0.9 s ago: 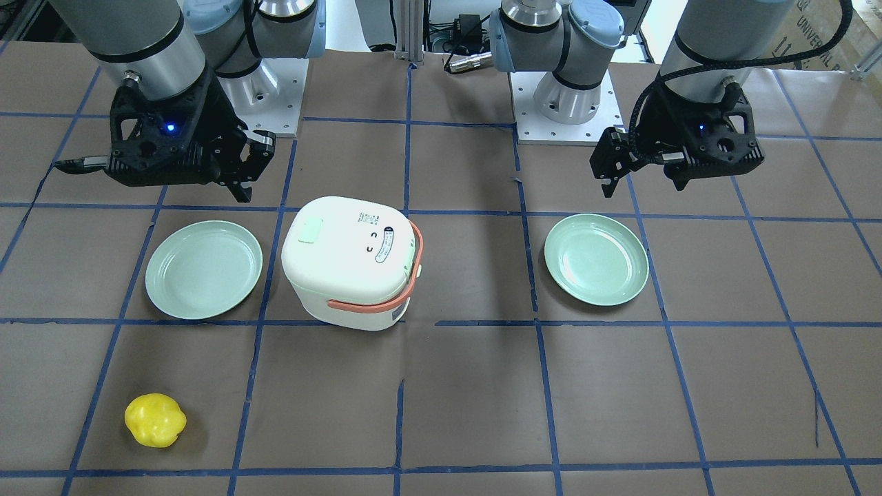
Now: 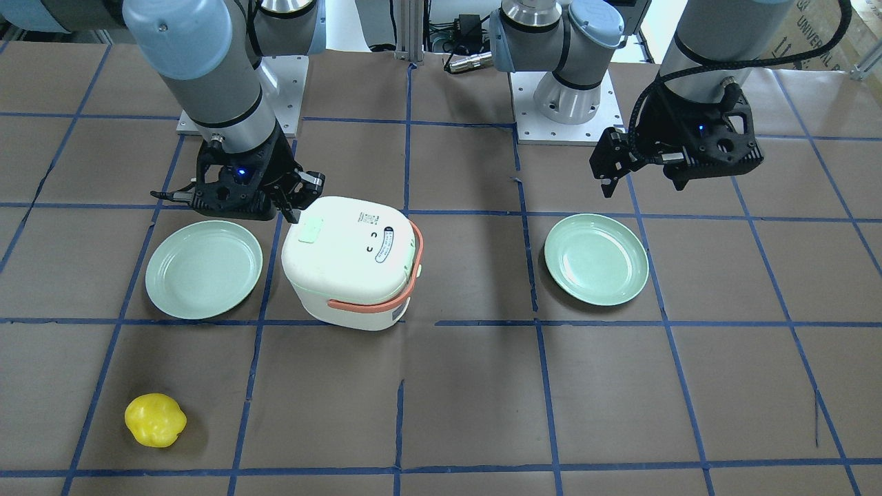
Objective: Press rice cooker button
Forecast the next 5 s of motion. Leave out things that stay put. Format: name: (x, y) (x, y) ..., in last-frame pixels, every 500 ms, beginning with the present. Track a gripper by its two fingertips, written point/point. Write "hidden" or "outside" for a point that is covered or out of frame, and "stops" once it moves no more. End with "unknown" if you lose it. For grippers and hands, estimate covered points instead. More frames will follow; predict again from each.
robot's right gripper: (294, 217)/(294, 217) (309, 221)/(309, 221) (311, 230)/(311, 230) (308, 233)/(308, 233) (308, 233)/(308, 233) (308, 234)/(308, 234) (305, 231)/(303, 231) (269, 216)/(245, 214) (237, 187)/(171, 184) (237, 190)/(161, 187) (231, 193)/(155, 190)

